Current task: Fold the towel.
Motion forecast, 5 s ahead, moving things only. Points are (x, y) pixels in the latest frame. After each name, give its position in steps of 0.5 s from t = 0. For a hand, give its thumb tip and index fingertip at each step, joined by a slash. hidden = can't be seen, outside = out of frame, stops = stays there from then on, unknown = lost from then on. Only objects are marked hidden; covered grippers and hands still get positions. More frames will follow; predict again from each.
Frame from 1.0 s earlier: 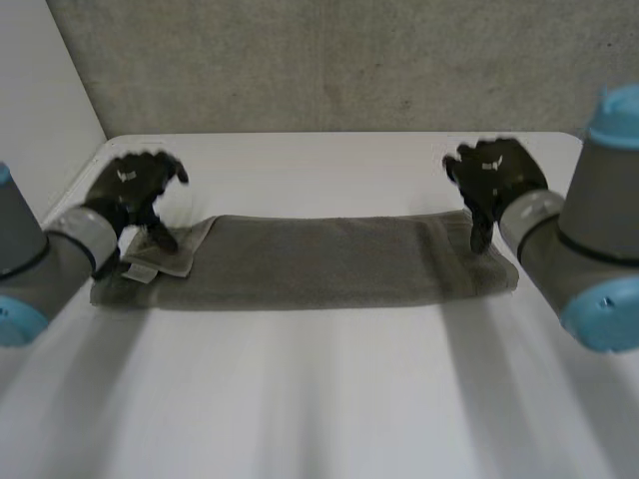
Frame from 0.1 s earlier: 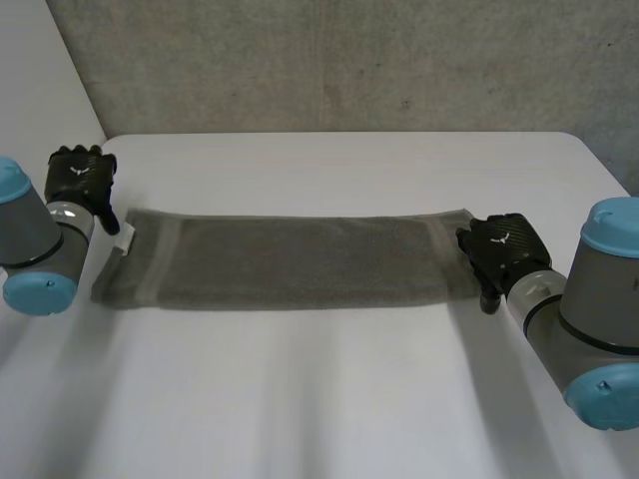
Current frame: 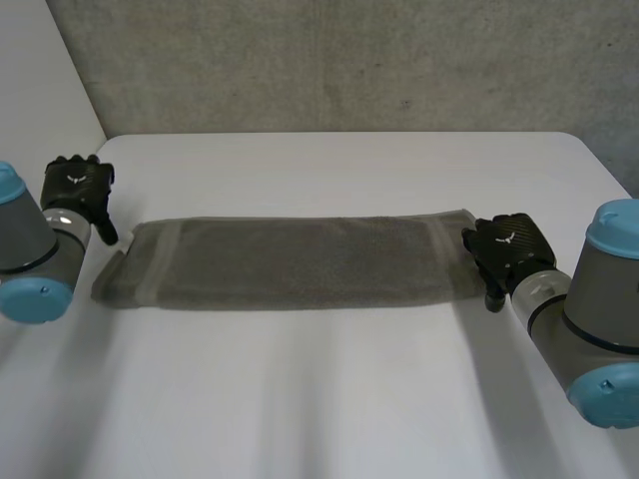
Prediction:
grey towel: (305, 262) (305, 262) (308, 260) (368, 267) (339, 274) (318, 276) (353, 275) (353, 283) (338, 289) stops
left hand: (112, 241)/(111, 174) (151, 272)/(154, 205) (167, 284)/(171, 217) (164, 285)/(167, 215) (165, 288)/(168, 217) (170, 293)/(174, 222) (175, 295)/(179, 225) (181, 274)/(186, 200) (243, 260)/(249, 183) (295, 295)/(305, 221) (282, 298)/(290, 225)
right hand: (494, 306)/(467, 244) (503, 299)/(482, 254) (504, 285)/(489, 250) (495, 186)/(480, 150) (385, 239)/(360, 191) (386, 302)/(361, 253) (455, 281)/(433, 236) (381, 300)/(352, 248) (366, 303)/(336, 230) (391, 301)/(371, 215) (380, 298)/(360, 212)

